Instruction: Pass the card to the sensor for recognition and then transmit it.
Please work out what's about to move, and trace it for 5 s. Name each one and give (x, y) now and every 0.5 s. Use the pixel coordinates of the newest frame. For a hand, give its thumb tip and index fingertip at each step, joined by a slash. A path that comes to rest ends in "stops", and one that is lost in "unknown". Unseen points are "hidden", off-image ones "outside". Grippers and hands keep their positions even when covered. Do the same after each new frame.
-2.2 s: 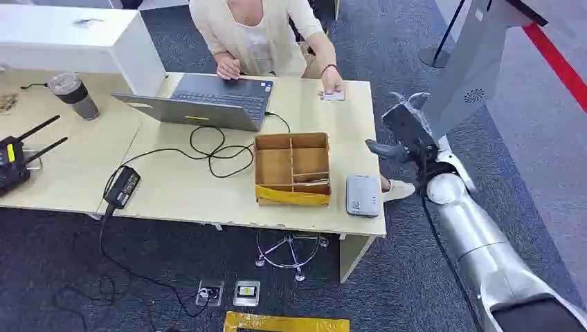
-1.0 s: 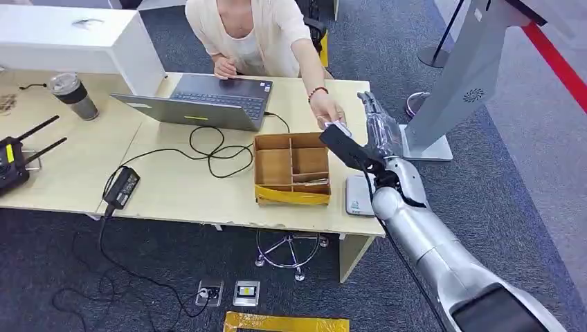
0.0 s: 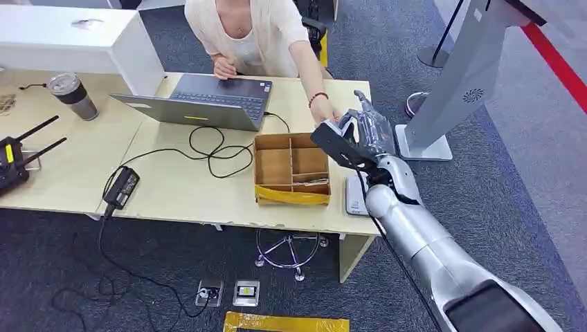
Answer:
white card: (336, 133) (328, 135) (319, 144) (335, 157) (354, 164) (374, 168) (374, 174) (370, 182) (365, 183) (361, 183) (365, 180)
robot hand: (338, 139)/(340, 128) (330, 141)/(332, 130) (322, 149)/(324, 138) (338, 163)/(340, 152) (356, 170)/(359, 159) (376, 173)/(380, 163) (378, 179)/(381, 169) (373, 187)/(377, 178) (369, 191)/(372, 182) (366, 193)/(369, 183) (370, 189)/(374, 180)
human hand on the right: (322, 128)/(334, 130) (296, 85)/(303, 86) (258, 6)/(251, 2) (261, 3)/(260, 1) (266, 27)/(269, 29) (273, 70)/(279, 76) (277, 83)/(286, 96) (277, 83)/(286, 96) (277, 83)/(286, 96) (277, 82)/(285, 94) (276, 63)/(278, 70)

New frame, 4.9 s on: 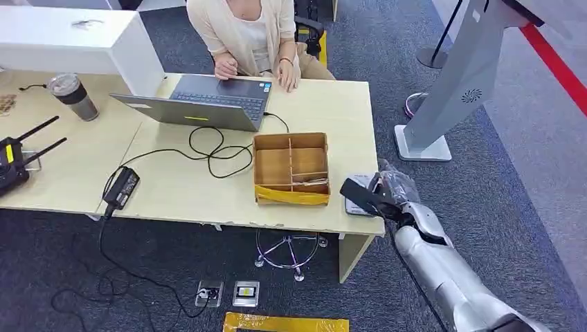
white card: (362, 183) (376, 169) (363, 126) (338, 118) (329, 116) (321, 113) (315, 102) (314, 97) (320, 100) (325, 103) (327, 104)
robot hand: (368, 193)/(371, 183) (379, 174)/(382, 164) (365, 131)/(367, 121) (342, 125)/(342, 114) (334, 124)/(334, 114) (326, 124)/(326, 109) (318, 124)/(326, 90) (319, 128)/(331, 80) (332, 138)/(344, 85) (344, 147)/(357, 91) (335, 171)/(344, 104)
human hand on the right: (278, 78)/(281, 87) (266, 3)/(270, 0) (263, 2)/(268, 0) (275, 21)/(279, 22) (317, 98)/(325, 110) (317, 107)/(326, 110) (313, 94)/(321, 97) (311, 88)/(319, 90) (311, 91)/(321, 94) (311, 94)/(323, 97) (311, 95)/(325, 98)

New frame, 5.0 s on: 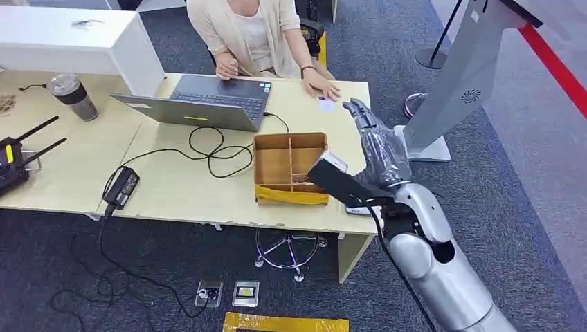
robot hand: (335, 171)/(344, 104) (304, 194)/(318, 127) (301, 197)/(315, 138) (305, 201)/(318, 145) (310, 204)/(322, 151) (315, 207)/(326, 158) (319, 207)/(330, 158) (317, 207)/(328, 159) (311, 207)/(321, 159) (307, 209)/(315, 161) (307, 213)/(313, 165)

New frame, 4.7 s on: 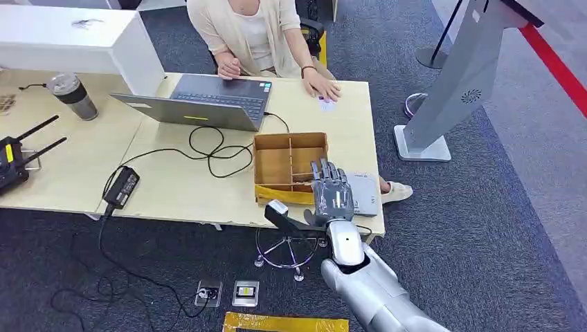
divided cardboard box: (293, 169) (293, 169) (293, 169) (293, 169) (293, 169) (293, 169) (293, 169) (294, 175) (295, 185) stops
robot hand: (305, 211)/(313, 163) (307, 215)/(314, 166) (307, 211)/(312, 162) (306, 208)/(310, 159) (305, 207)/(308, 158) (303, 210)/(305, 162) (304, 207)/(305, 170) (308, 202)/(307, 180) (311, 200)/(309, 186) stops

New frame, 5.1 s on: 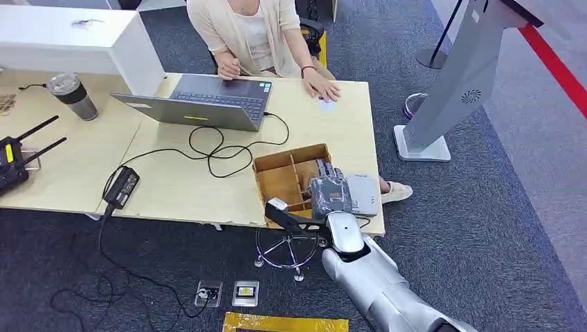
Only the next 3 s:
pale yellowish card: (316, 191) (316, 189) hidden hidden hidden hidden (288, 84)
robot hand: (311, 200)/(310, 186) (310, 197)/(308, 184) (283, 108)/(277, 98) (276, 87)/(269, 78) (277, 90)/(271, 81) (275, 98)/(277, 74) (266, 103)/(284, 56)
human hand on the right: (313, 95)/(327, 101) (313, 95)/(327, 101) (313, 95)/(327, 99) (297, 78)/(309, 84) (280, 82)/(291, 88) (279, 88)/(291, 92) (287, 83)/(298, 86)

